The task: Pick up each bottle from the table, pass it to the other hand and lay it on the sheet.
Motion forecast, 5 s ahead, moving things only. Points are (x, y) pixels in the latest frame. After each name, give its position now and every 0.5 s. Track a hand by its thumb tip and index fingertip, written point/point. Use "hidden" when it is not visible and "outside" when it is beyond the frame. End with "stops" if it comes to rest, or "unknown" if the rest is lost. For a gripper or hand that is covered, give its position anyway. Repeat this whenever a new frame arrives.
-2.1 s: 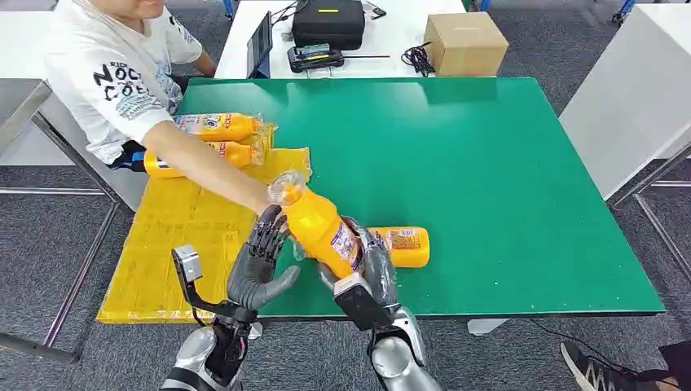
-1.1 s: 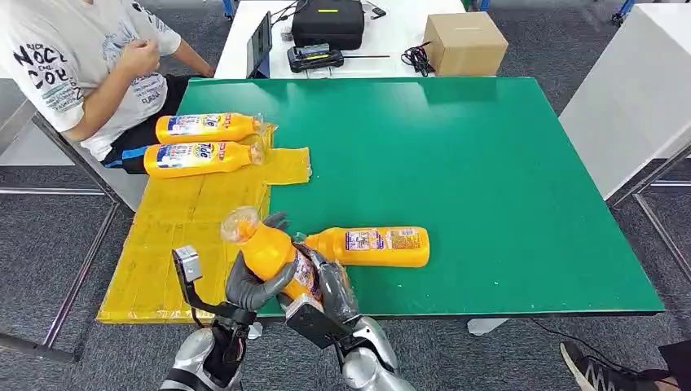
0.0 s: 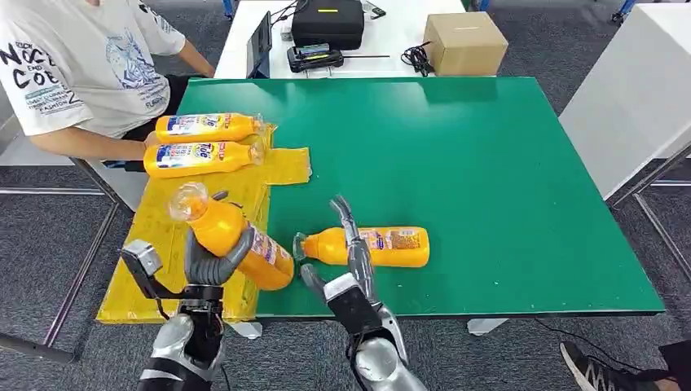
orange detergent bottle: (235, 240) (212, 237) (189, 233) (181, 235) (184, 240) (187, 245) (189, 249) (189, 249) (189, 249) (189, 239) (191, 195)
left robot hand: (252, 229)/(227, 193) (235, 237)/(224, 198) (219, 245)/(222, 202) (217, 251)/(224, 206) (223, 255)/(229, 209) (230, 259)/(233, 213) (231, 277)/(234, 216) (226, 272)/(227, 219) (210, 245)/(175, 195) (200, 225)/(136, 177) (215, 230)/(156, 180)
right robot hand: (303, 268)/(335, 201) (323, 267)/(341, 189) (342, 267)/(348, 178) (348, 265)/(347, 174) (346, 261)/(341, 175) (343, 257)/(335, 176) (339, 259)/(328, 185) (335, 255)/(323, 186) (342, 253)/(345, 191) (349, 252)/(365, 196) (357, 258)/(372, 204)
human hand on the left: (161, 134)/(160, 146) (160, 134)/(160, 146) (159, 135)/(160, 147) (159, 136)/(160, 147) (160, 136)/(160, 148) (161, 137)/(161, 149) (164, 139)/(163, 151) (165, 140)/(164, 152) (154, 179)/(142, 203) (146, 203)/(129, 231) (146, 157)/(142, 167)

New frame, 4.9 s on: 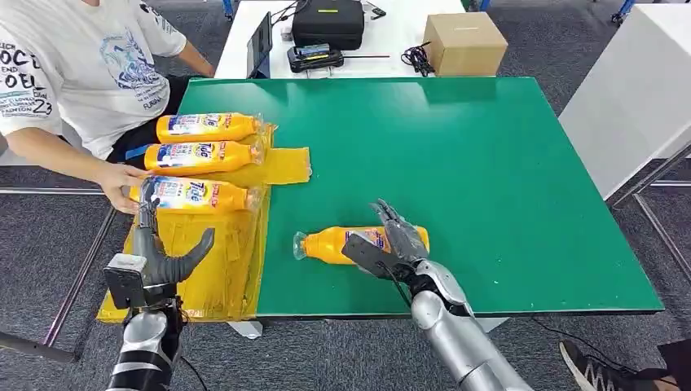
orange detergent bottle: (366, 246) (365, 243) (365, 240) (365, 237) (370, 219) (388, 193) (355, 217) (292, 237) (278, 244) (262, 243) (245, 235)
left robot hand: (211, 230)/(150, 180) (232, 230)/(179, 179) (237, 229)/(186, 179) (242, 228)/(193, 179) (247, 230)/(200, 183) (259, 240)/(222, 191) (287, 250)/(263, 192) (303, 257)/(278, 202) (294, 253)/(286, 207) (280, 244)/(274, 205) (264, 231)/(248, 198)
right robot hand: (356, 257)/(374, 204) (358, 259)/(365, 204) (364, 258)/(367, 209) (369, 257)/(369, 213) (376, 243)/(383, 204) (381, 229)/(412, 189) (353, 256)/(380, 212) (301, 281)/(315, 226) (286, 285)/(300, 231) (286, 277)/(302, 222) (296, 261)/(315, 204)
human hand on the left: (149, 174)/(142, 185) (134, 88)/(142, 98) (137, 75)/(146, 83) (141, 62)/(150, 68) (141, 53)/(152, 58) (146, 52)/(156, 58) (148, 53)/(158, 59) (145, 51)/(156, 57) stops
human hand on the right: (215, 70)/(219, 79) (214, 72)/(218, 81) (193, 68)/(196, 77) (172, 64)/(175, 73) (158, 61)/(160, 72) (162, 59)/(164, 69) (163, 57)/(166, 66) (161, 56)/(164, 66) (159, 58)/(162, 68) stops

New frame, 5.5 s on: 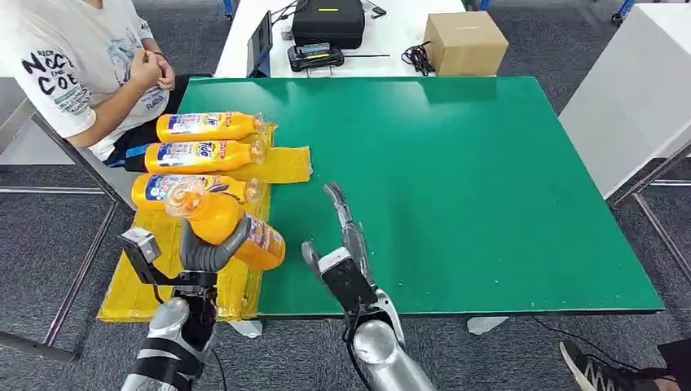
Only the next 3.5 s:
orange detergent bottle: (229, 227) (206, 214) (189, 232) (197, 240) (200, 242) (200, 242) (203, 245) (203, 248)
left robot hand: (247, 218)/(221, 191) (230, 227)/(214, 182) (221, 249)/(226, 208) (225, 257)/(235, 219) (233, 264)/(243, 226) (240, 256)/(245, 210) (242, 254)/(240, 206) (229, 234)/(229, 199)
right robot hand: (306, 245)/(328, 186) (363, 261)/(372, 160) (374, 257)/(392, 154) (371, 256)/(385, 154) (365, 257)/(371, 160) (361, 258)/(365, 162) (354, 258)/(357, 163) (351, 260)/(353, 166)
human hand on the left: (145, 49)/(154, 54) (145, 50)/(156, 55) (146, 51)/(157, 56) (145, 50)/(155, 55) (146, 55)/(157, 59) (147, 57)/(157, 62) (161, 56)/(171, 62) (200, 45)/(206, 54)
human hand on the right: (159, 59)/(159, 71) (160, 59)/(161, 70) (162, 59)/(162, 70) (161, 58)/(161, 69) (161, 63)/(161, 73) (161, 64)/(161, 76) (176, 57)/(177, 67) (216, 25)/(220, 31)

